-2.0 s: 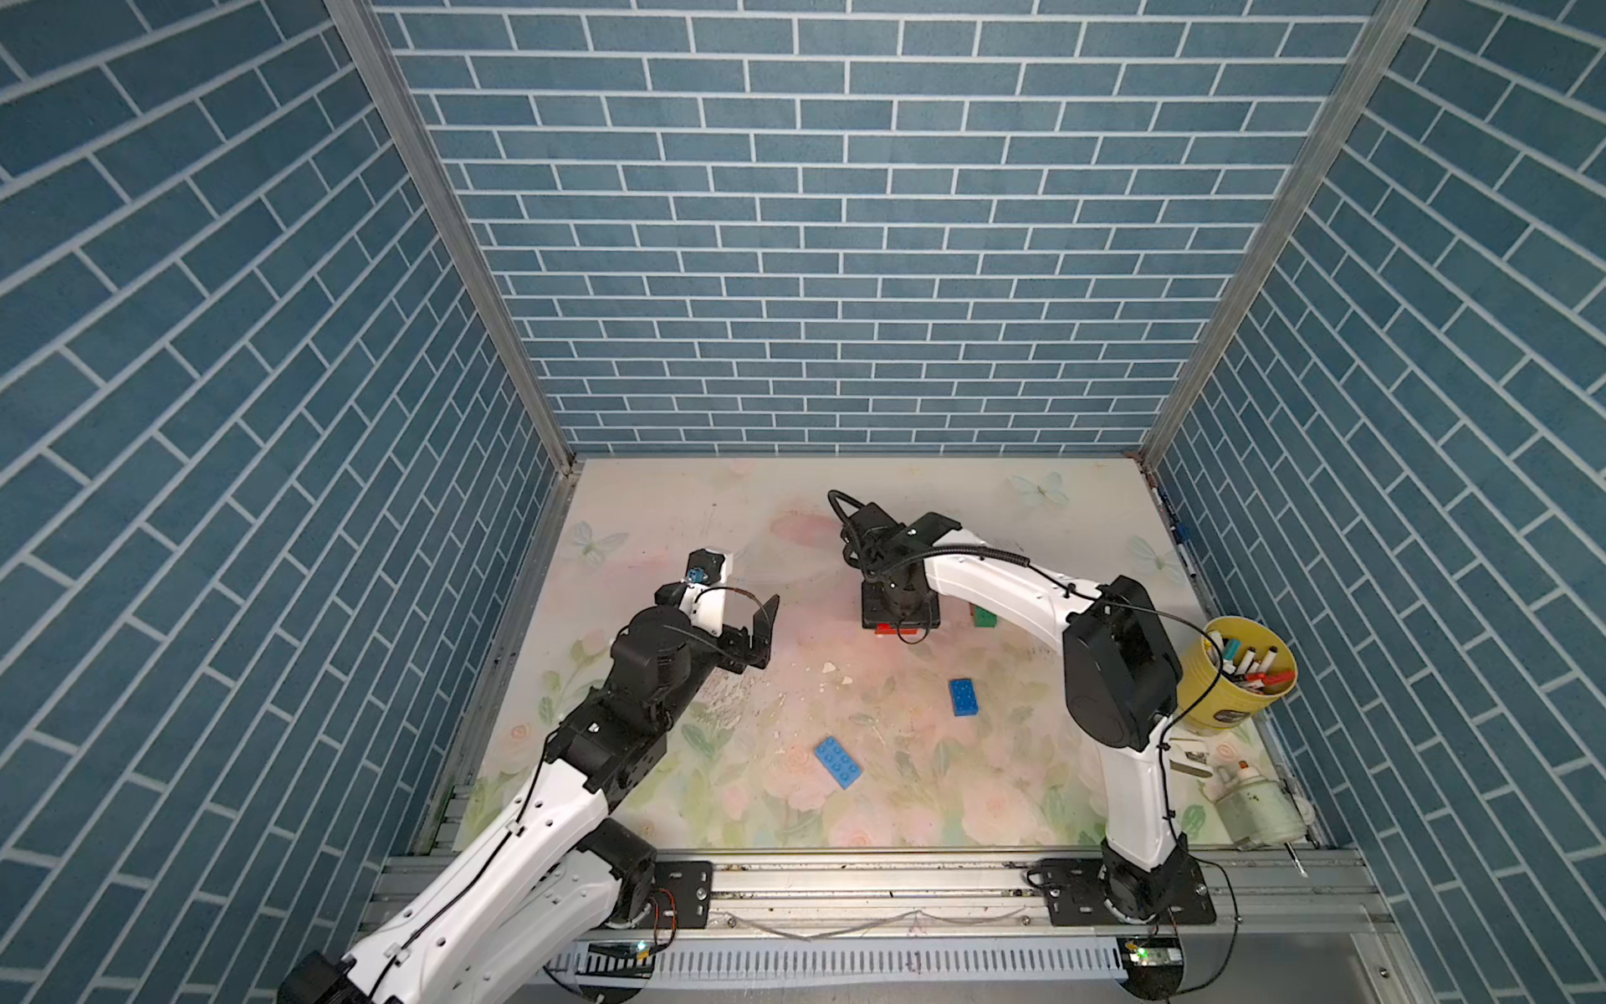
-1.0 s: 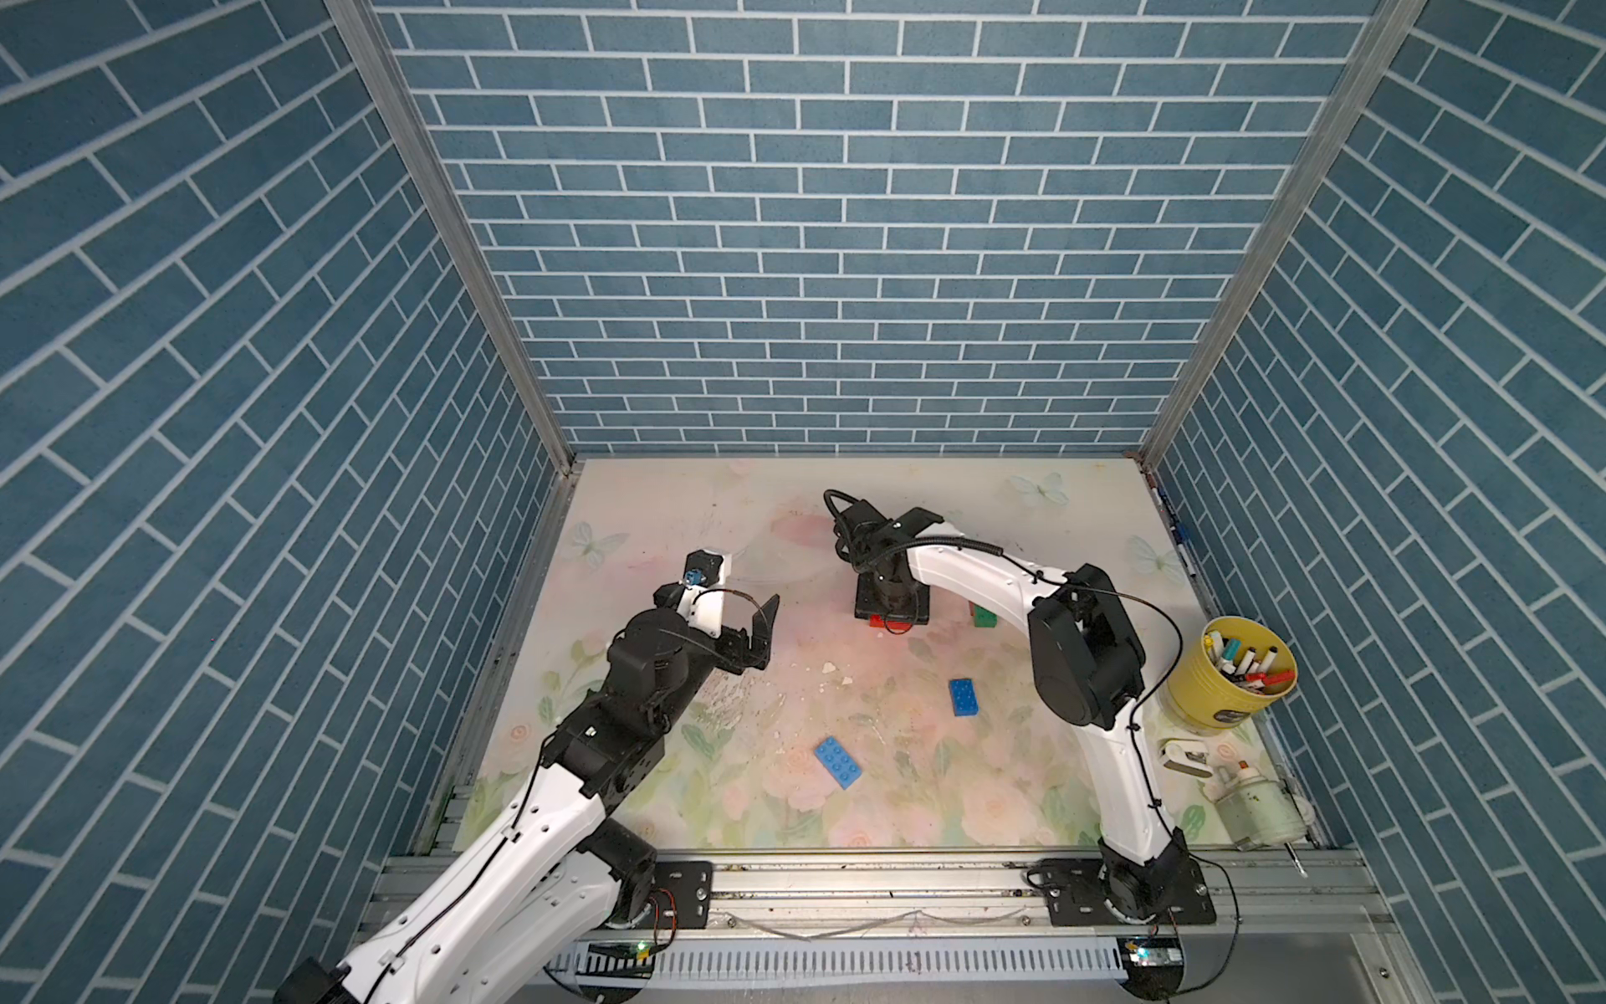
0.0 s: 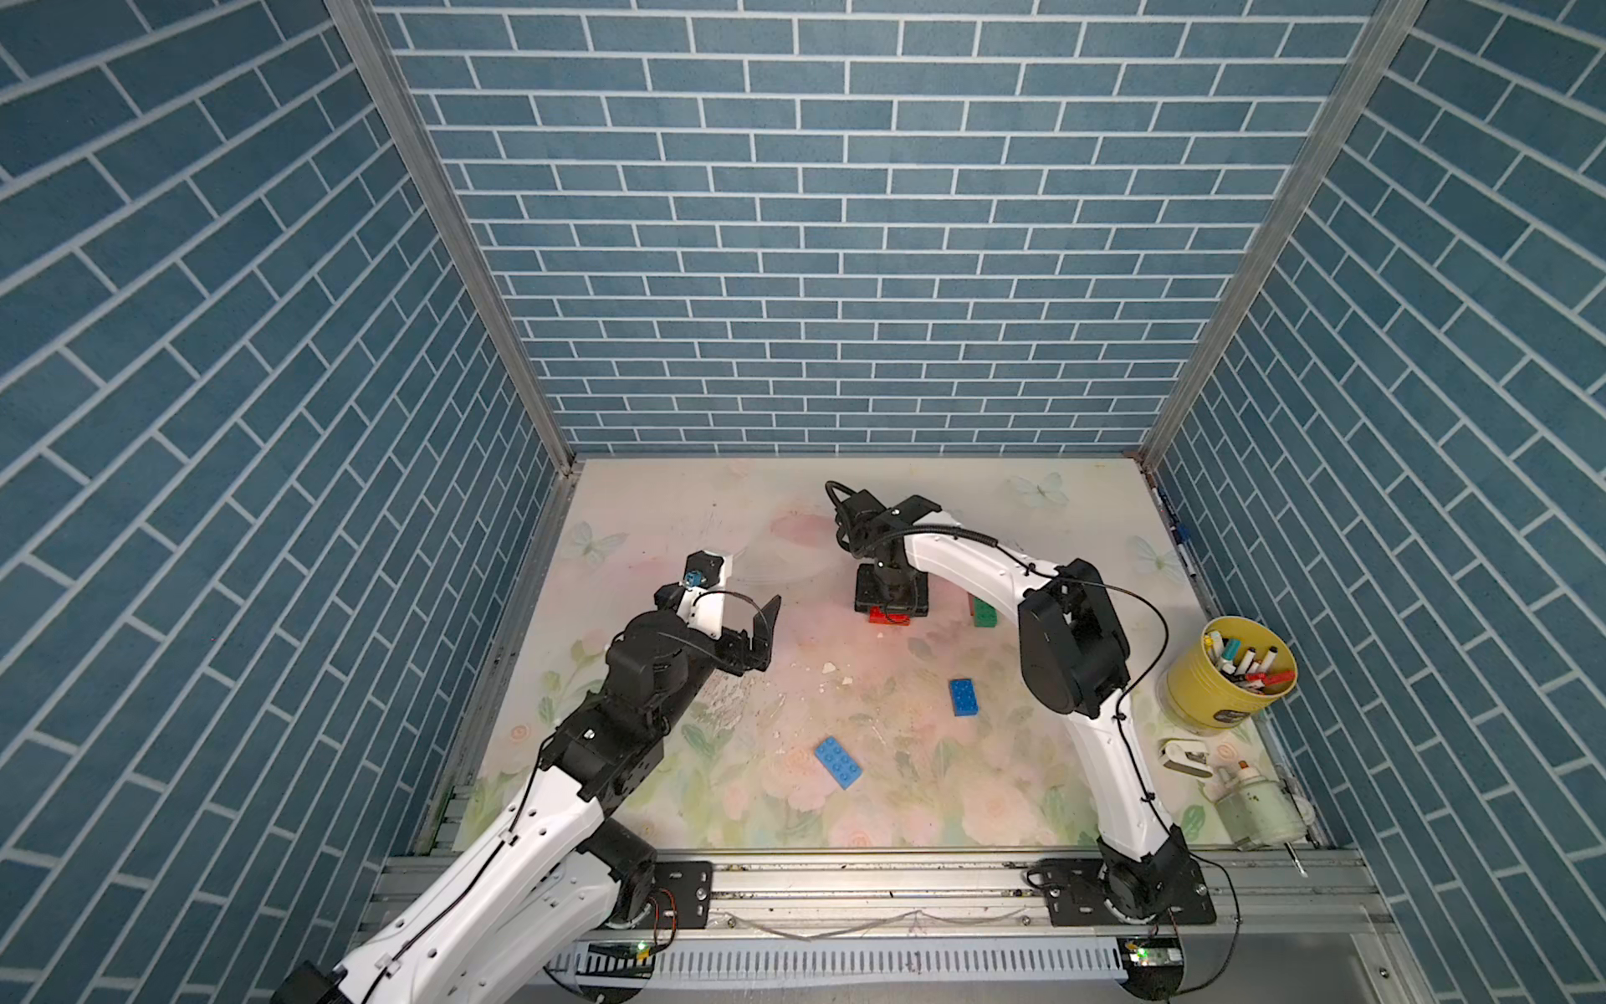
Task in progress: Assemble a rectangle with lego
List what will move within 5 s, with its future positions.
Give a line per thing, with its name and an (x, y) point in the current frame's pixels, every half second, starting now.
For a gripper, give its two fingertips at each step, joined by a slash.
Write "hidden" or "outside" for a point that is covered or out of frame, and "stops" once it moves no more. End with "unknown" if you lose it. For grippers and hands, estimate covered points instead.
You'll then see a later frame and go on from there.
robot's left gripper: (713, 579)/(779, 601) (714, 579)/(780, 601) (713, 579)/(779, 601) (724, 578)/(789, 604) (892, 661)/(928, 727) (960, 656)/(975, 723) (967, 658)/(975, 713) (956, 681)/(963, 716) (926, 682)/(932, 714) (909, 659)/(917, 702) (856, 569)/(898, 625)
robot's right gripper: (872, 611)/(909, 613) (873, 609)/(911, 611) (876, 604)/(915, 604) (879, 576)/(929, 574) (1024, 610)/(1072, 629) (1039, 631)/(1079, 658) (1046, 623)/(1082, 651) (1044, 621)/(1080, 649) (1044, 623)/(1079, 650) (1042, 624)/(1078, 652) (1001, 615)/(1045, 631)

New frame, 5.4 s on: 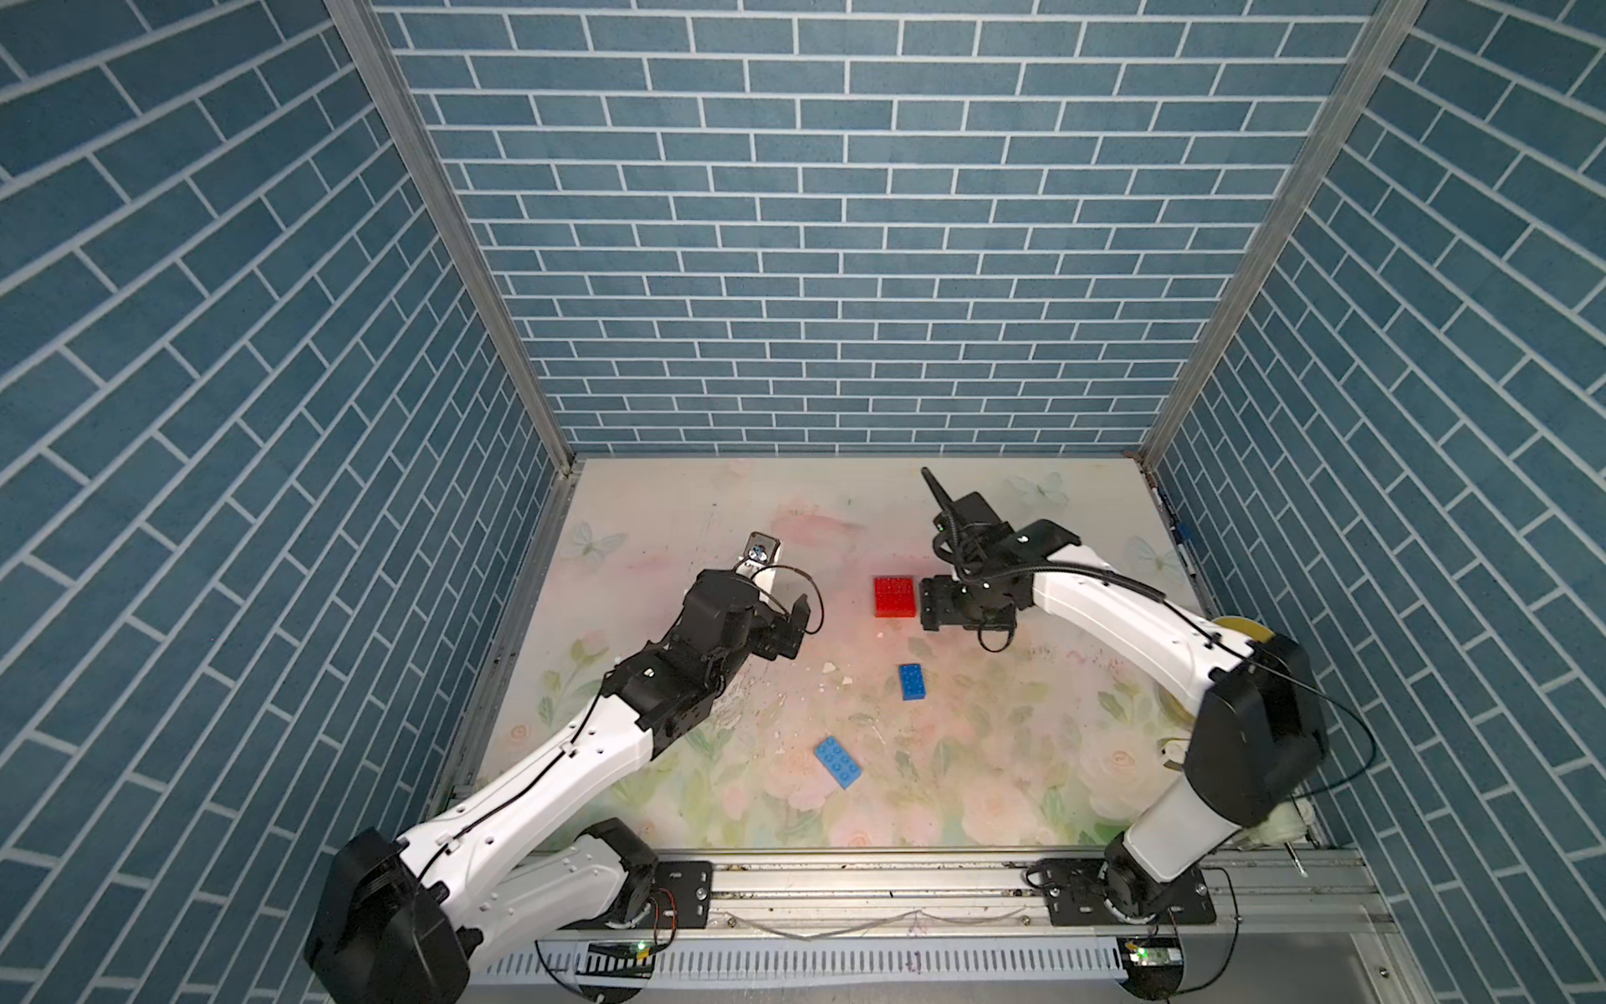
red square lego block: (893, 597) (893, 597) (897, 597) (900, 599) (901, 618) (905, 646) (908, 652) (912, 659) stops
robot's right gripper: (925, 618)/(975, 619) (877, 598)/(928, 596) (870, 602)/(919, 598) (878, 600)/(914, 596) (884, 621)/(922, 615) (883, 650)/(922, 644) (884, 654)/(923, 648) (890, 663)/(928, 657) stops

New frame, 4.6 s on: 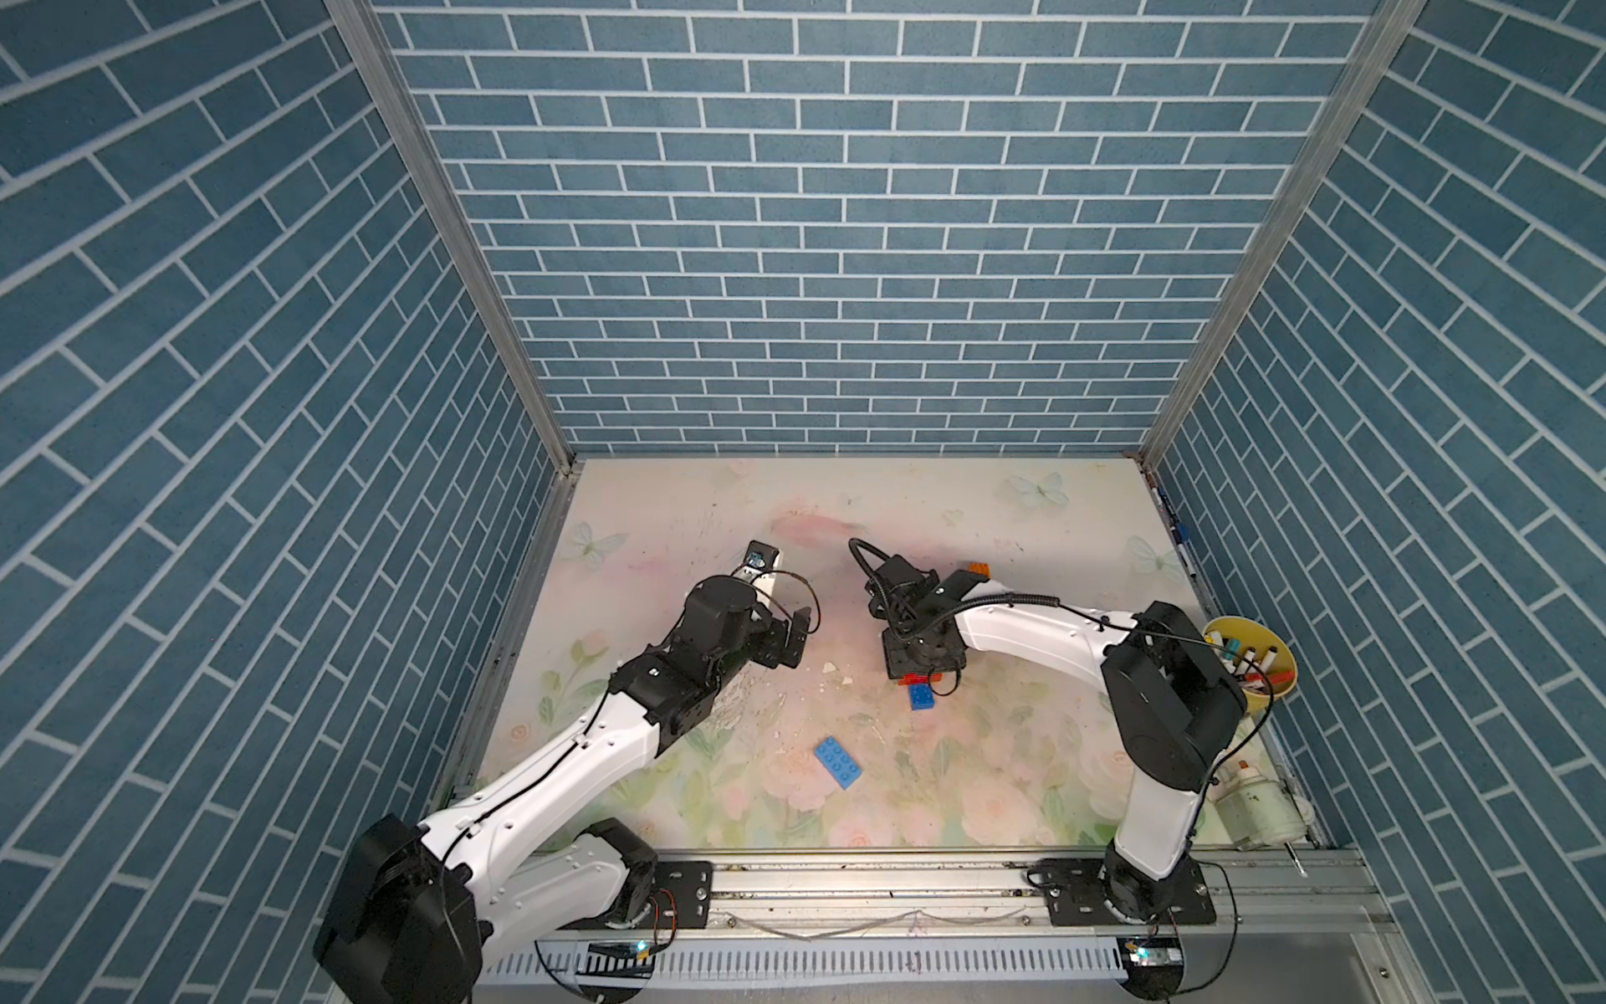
red square lego block: (918, 663) (918, 663) (918, 663) (888, 615) stops
dark blue lego brick: (921, 690) (921, 690) (921, 690) (888, 640) stops
robot's left gripper: (747, 589)/(808, 612) (744, 589)/(806, 611) (742, 588)/(803, 610) (735, 588)/(798, 608) (730, 588)/(794, 607) (728, 586)/(792, 603) (731, 583)/(795, 599) (734, 584)/(798, 598) (734, 582)/(798, 597) (739, 581)/(805, 597) (830, 687)/(886, 730)
robot's right gripper: (896, 666)/(934, 661) (895, 667)/(934, 661) (895, 663)/(933, 657) (866, 614)/(904, 612) (866, 621)/(904, 618) (856, 612)/(903, 607) (901, 610)/(908, 609) (889, 628)/(892, 628) (887, 631)/(890, 631) (877, 588)/(914, 583) (998, 606)/(1040, 612)

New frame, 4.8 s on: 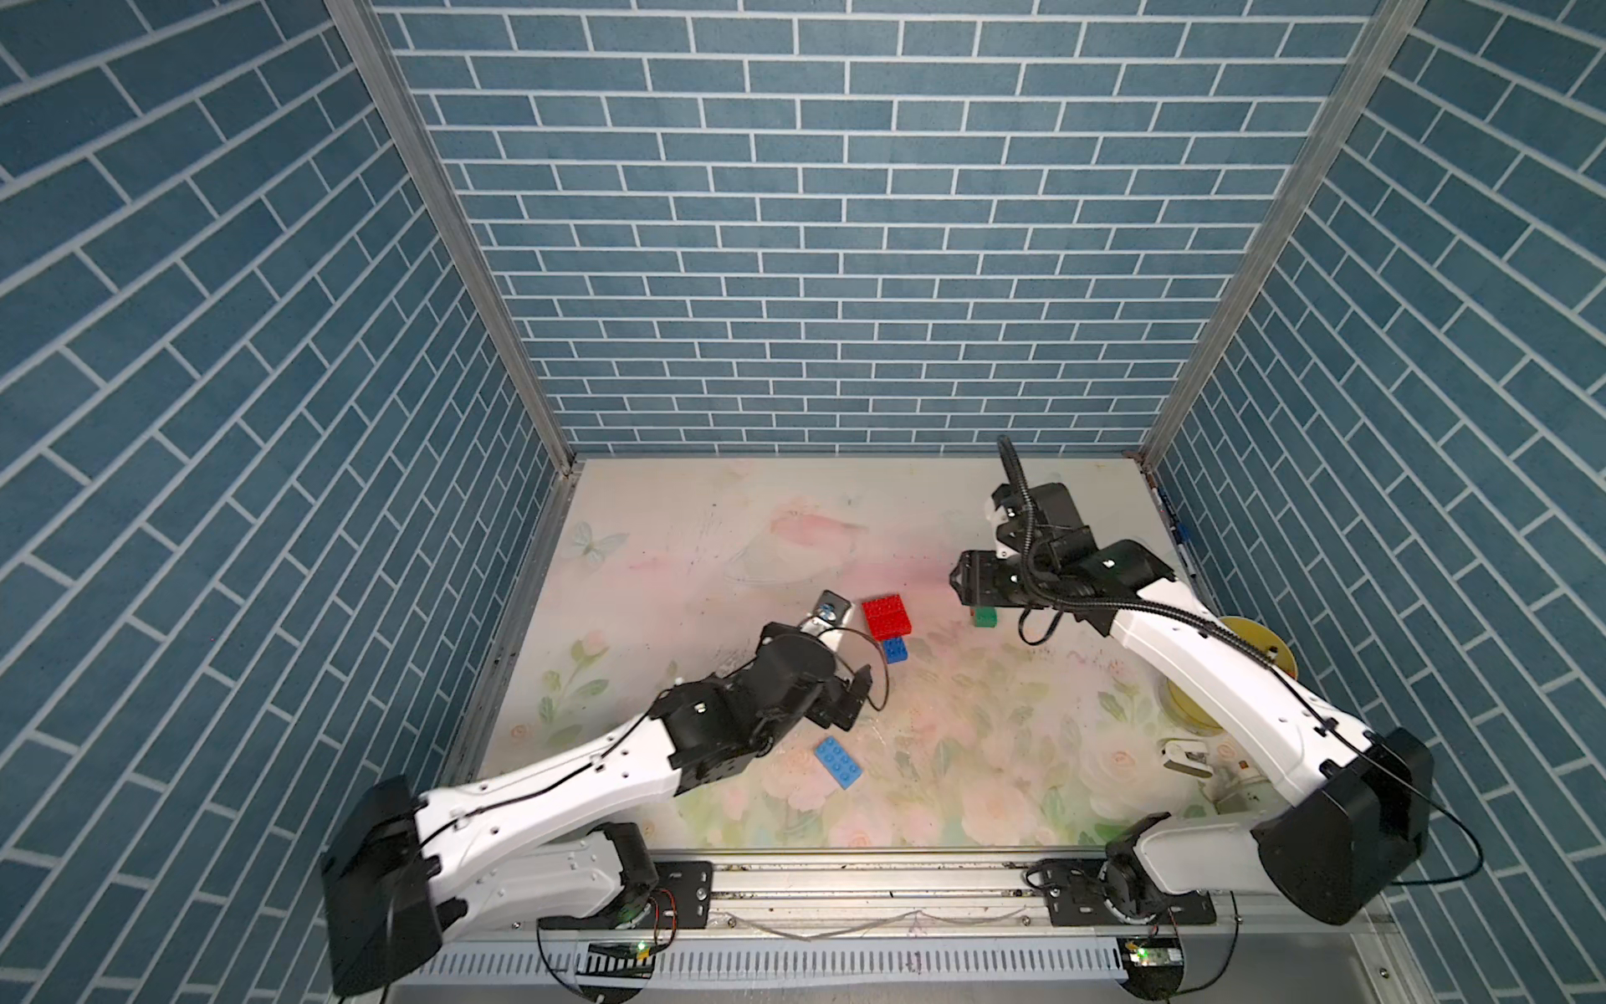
light blue long lego brick: (838, 761) hidden hidden hidden hidden hidden (941, 718) stops
robot's left gripper: (806, 635)/(867, 671) (828, 723)/(883, 767) (815, 731)/(868, 774) (825, 750)/(861, 783) (868, 724)/(911, 735) (907, 716)/(964, 708) (842, 603)/(912, 617) (724, 621)/(785, 621) stops
robot's right gripper: (952, 579)/(992, 581) (1009, 632)/(1052, 638) (1009, 640)/(1051, 646) (1009, 637)/(1050, 643) (1031, 639)/(1073, 647) (1041, 638)/(1086, 649) (990, 684)/(1035, 686) (914, 705)/(971, 697) (916, 709)/(971, 706) (915, 707)/(959, 707) (913, 706)/(954, 709)

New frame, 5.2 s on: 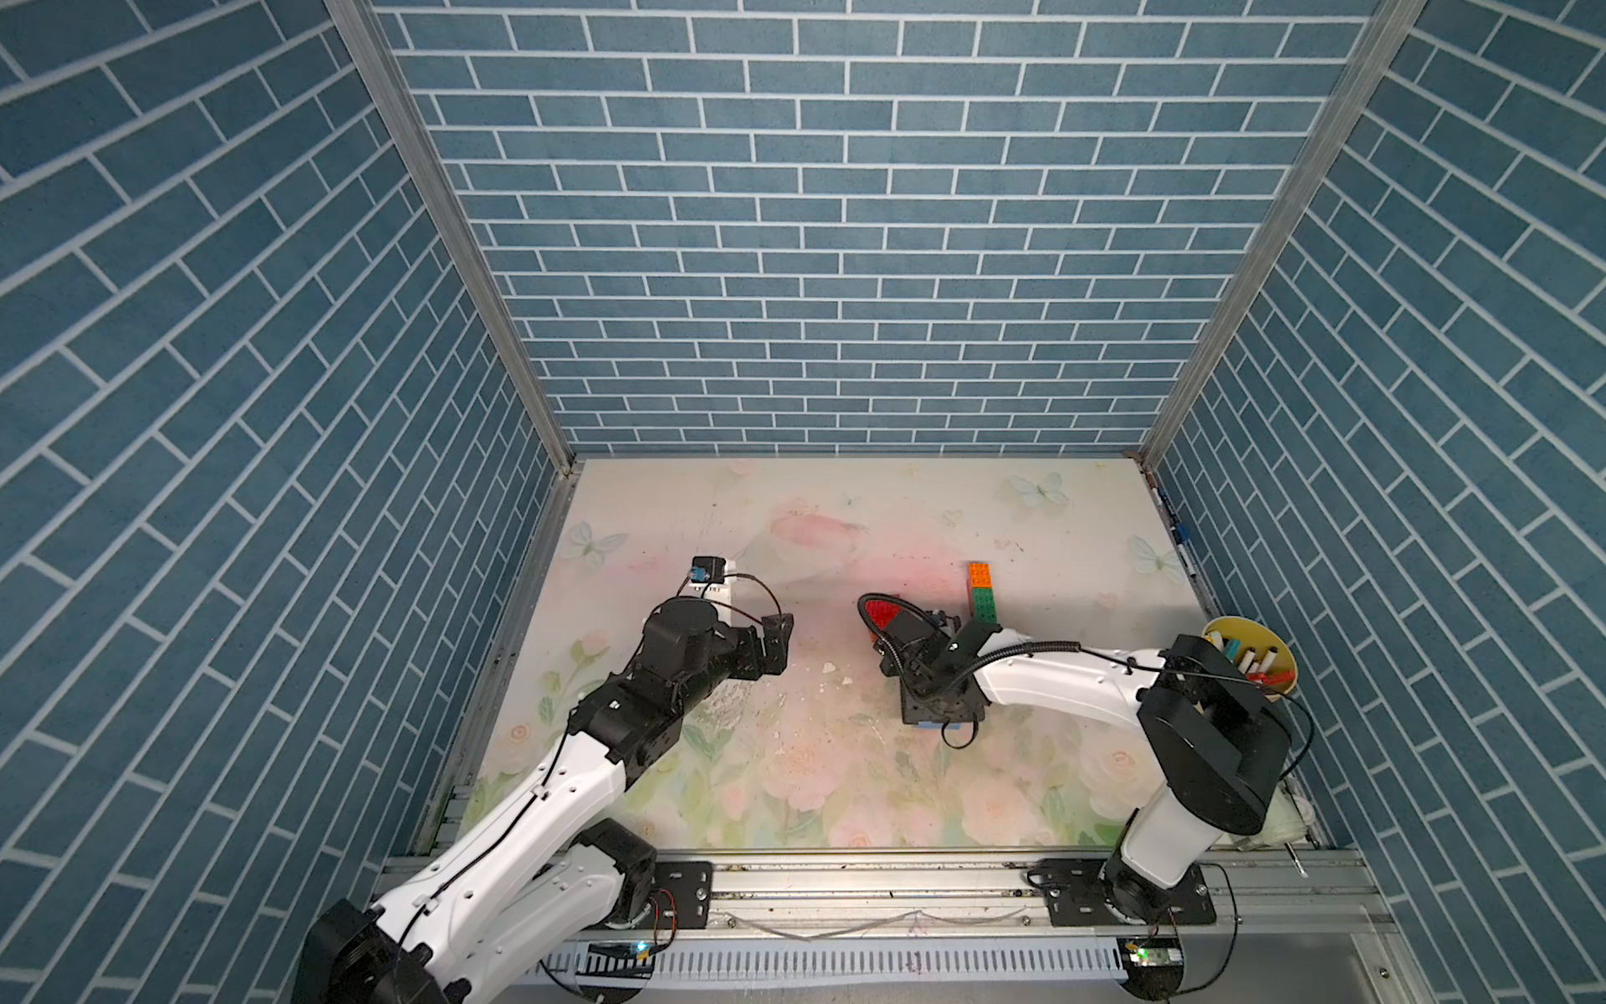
light blue long lego brick: (941, 718) (924, 690) (910, 668) (903, 655) hidden hidden hidden (896, 630) hidden hidden hidden
robot's right gripper: (915, 704)/(956, 703) (904, 670)/(940, 662) (888, 657)/(923, 650) (879, 655)/(913, 642) (879, 646)/(913, 632) (871, 641)/(905, 626) (863, 634)/(896, 618) (871, 629)/(904, 615) (871, 632)/(904, 618) (883, 679)/(918, 661) (909, 723)/(945, 707)

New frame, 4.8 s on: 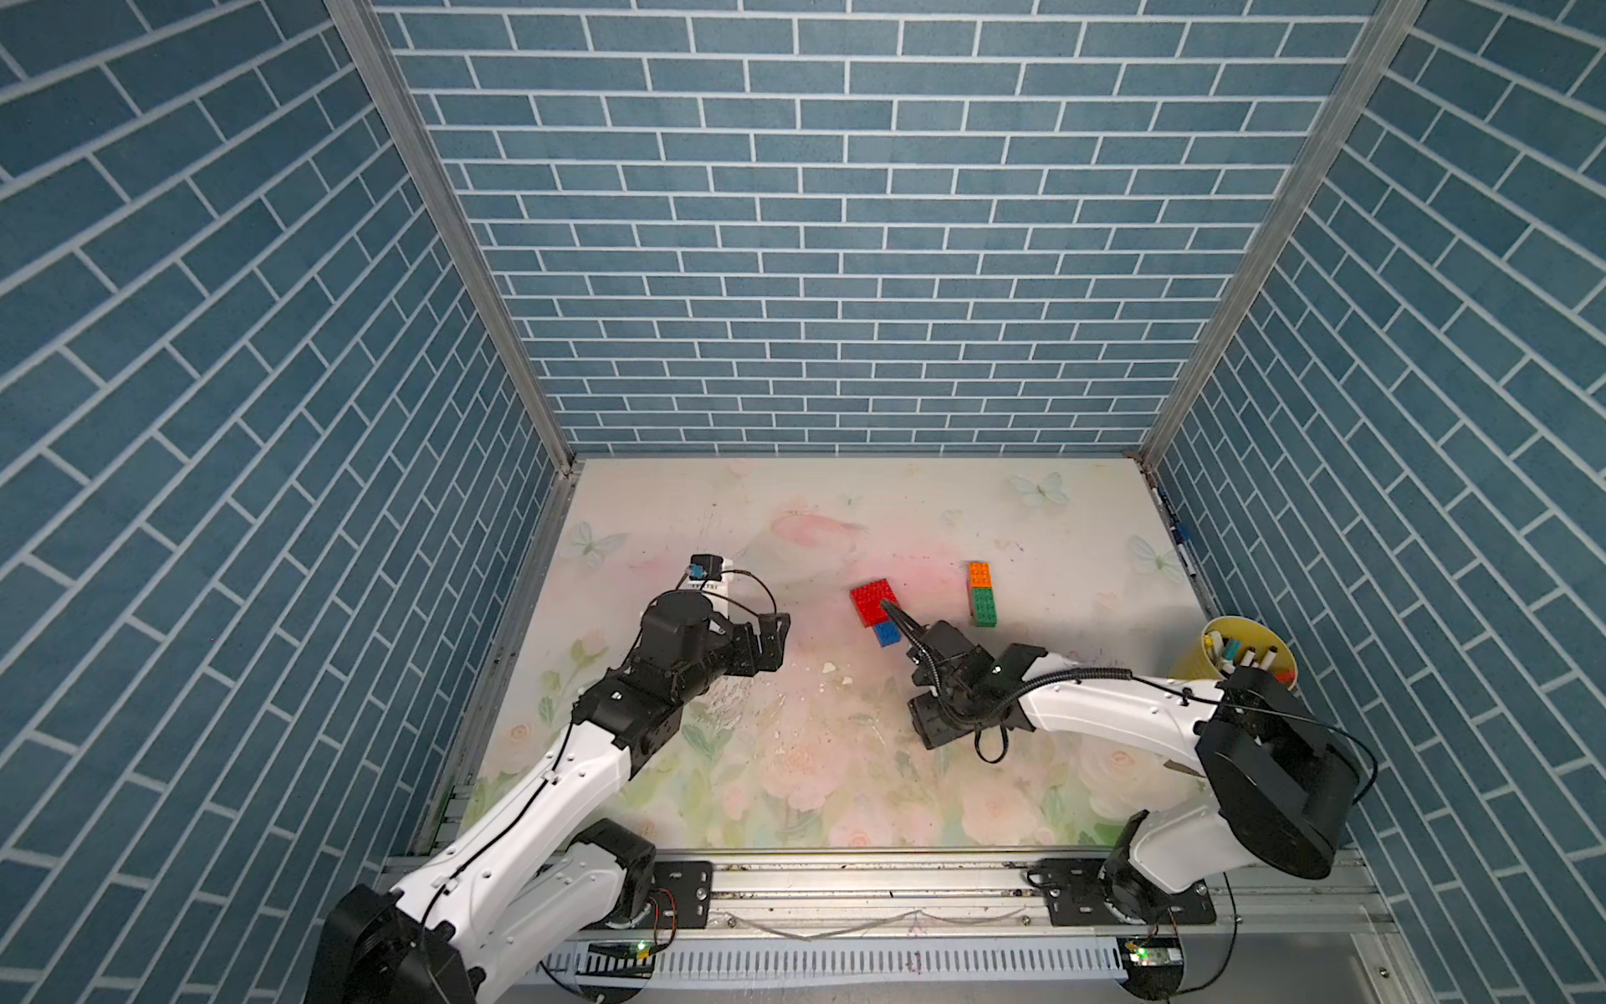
robot's right gripper: (917, 727)/(953, 711) (888, 720)/(922, 702) (883, 728)/(929, 701) (888, 731)/(927, 708) (893, 708)/(928, 688) (880, 653)/(914, 637) (875, 645)/(908, 629) stops

